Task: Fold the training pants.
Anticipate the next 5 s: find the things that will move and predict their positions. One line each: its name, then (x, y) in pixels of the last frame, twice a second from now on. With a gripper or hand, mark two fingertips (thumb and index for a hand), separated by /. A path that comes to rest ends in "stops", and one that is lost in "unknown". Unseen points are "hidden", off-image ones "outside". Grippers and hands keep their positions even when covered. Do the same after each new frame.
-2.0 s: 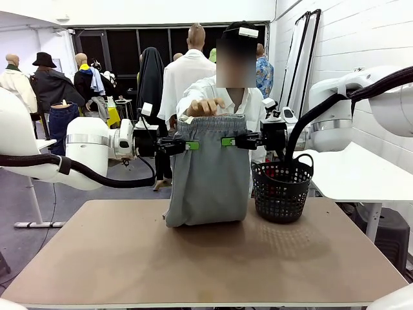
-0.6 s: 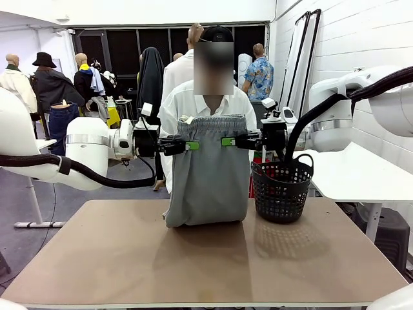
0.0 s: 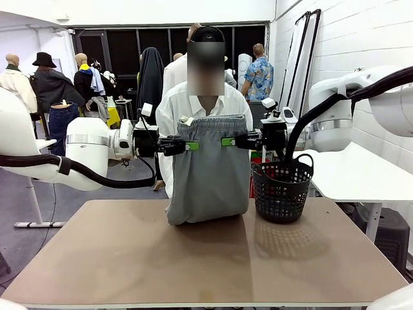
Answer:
hand on the left: (188, 191)/(186, 199) (187, 189)/(185, 197) (187, 183)/(185, 191) (187, 177)/(185, 185) (187, 172)/(185, 180) (187, 169)/(185, 176) (187, 166)/(184, 172) (187, 163)/(184, 169) (188, 161)/(185, 165) (190, 159)/(187, 163) (190, 154)/(187, 157)
hand on the right: (232, 185)/(235, 193) (232, 183)/(236, 190) (233, 178)/(236, 185) (233, 174)/(237, 180) (233, 170)/(237, 176) (233, 167)/(237, 172) (234, 164)/(237, 169) (234, 161)/(237, 166) (236, 159)/(240, 163) (239, 156)/(243, 160) (240, 152)/(243, 154)

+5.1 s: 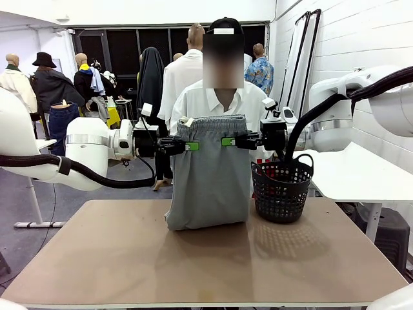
hand on the left: (190, 153)/(187, 156) (187, 142)/(184, 143) (184, 134)/(181, 136) (182, 126)/(179, 129) (179, 118)/(181, 117) (178, 117)/(181, 115) (177, 117)/(181, 116) (217, 107)/(208, 105) (223, 115)/(214, 125) (221, 119)/(217, 129) (220, 118)/(217, 129)
hand on the right: (240, 150)/(243, 153) (240, 139)/(243, 140) (240, 129)/(242, 127) (240, 119)/(241, 114) (236, 114)/(234, 112) (233, 114)/(231, 118) (230, 115)/(229, 126) (228, 116)/(231, 128) (227, 115)/(229, 126) (226, 113)/(229, 125) (236, 99)/(234, 89)

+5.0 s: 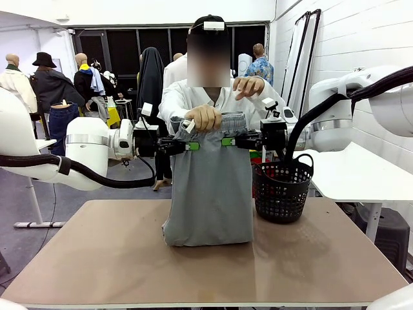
hand on the right: (236, 99)/(234, 89) (248, 142)/(249, 149) outside outside outside outside outside outside outside outside outside
robot's left gripper: (199, 146)/(199, 145) (199, 146)/(199, 145) (199, 145)/(199, 145) (199, 146)/(199, 145) (199, 146)/(199, 145) (199, 146)/(199, 145) (199, 147)/(199, 144) (196, 148)/(196, 141) (193, 150)/(192, 141) (189, 149)/(187, 140) (184, 150)/(181, 141)
robot's right gripper: (222, 141)/(222, 142) (222, 141)/(222, 142) (222, 141)/(222, 142) (222, 141)/(222, 142) (222, 141)/(222, 142) (222, 141)/(222, 142) (221, 141)/(222, 143) (223, 140)/(225, 144) (229, 139)/(231, 145) (234, 138)/(235, 144) (244, 135)/(243, 141)

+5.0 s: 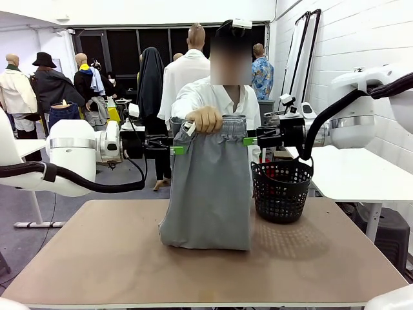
robot's left gripper: (184, 150)/(181, 141) (183, 145)/(179, 136) (182, 148)/(177, 138) (176, 145)/(171, 135) (179, 149)/(177, 138) (179, 151)/(180, 139) (183, 151)/(184, 140) (185, 151)/(186, 140) (191, 149)/(192, 138) (196, 148)/(196, 139) (206, 145)/(204, 137)
robot's right gripper: (244, 135)/(243, 141) (246, 136)/(245, 142) (244, 138)/(243, 145) (242, 139)/(242, 146) (240, 142)/(241, 148) (240, 145)/(242, 152) (236, 147)/(237, 153) (231, 146)/(232, 152) (227, 144)/(227, 149) (225, 140)/(224, 146) (223, 139)/(222, 145)

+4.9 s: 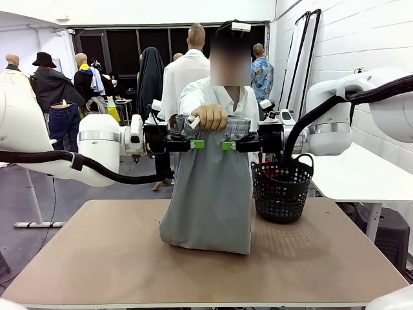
hand on the left: (226, 118)/(222, 130) (225, 118)/(222, 129) (225, 118)/(221, 129) (224, 118)/(221, 130) (224, 118)/(222, 130) (228, 115)/(222, 123) (230, 122)/(223, 128) (227, 145)/(223, 152) (225, 168)/(224, 177) (223, 180)/(224, 190) (225, 181)/(228, 191)

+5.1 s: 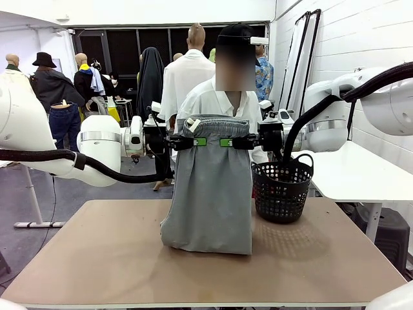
gray training pants: (210, 186) (210, 186) (208, 187) (203, 189) (203, 189) (203, 183) (200, 170) (199, 171) (198, 171) (197, 171) (198, 181)
black perforated basket: (281, 190) (281, 190) (279, 185) (284, 158) (294, 143) (312, 140) (324, 149) stops
hand on the left: (226, 181)/(229, 191) (243, 181)/(248, 189) (252, 161)/(262, 180) (270, 155)/(282, 164) (285, 143)/(297, 149) (307, 136)/(319, 143) (324, 141)/(336, 147) (305, 154)/(315, 162) (287, 168)/(294, 177) (268, 181)/(273, 192) (273, 186)/(278, 196)
robot's left gripper: (206, 141)/(206, 141) (206, 141)/(206, 141) (202, 143)/(202, 142) (196, 145)/(196, 145) (197, 146)/(197, 145) (198, 138)/(198, 138) (197, 120)/(197, 120) (198, 108)/(198, 107) (197, 114)/(196, 114) (193, 131)/(192, 131) (193, 149)/(193, 149)
robot's right gripper: (220, 142)/(220, 143) (220, 142)/(220, 143) (216, 144)/(216, 145) (211, 146)/(211, 147) (211, 146)/(211, 147) (210, 137)/(210, 138) (208, 121)/(208, 122) (205, 112)/(205, 112) (204, 118)/(204, 119) (205, 132)/(205, 132) (208, 147)/(208, 147)

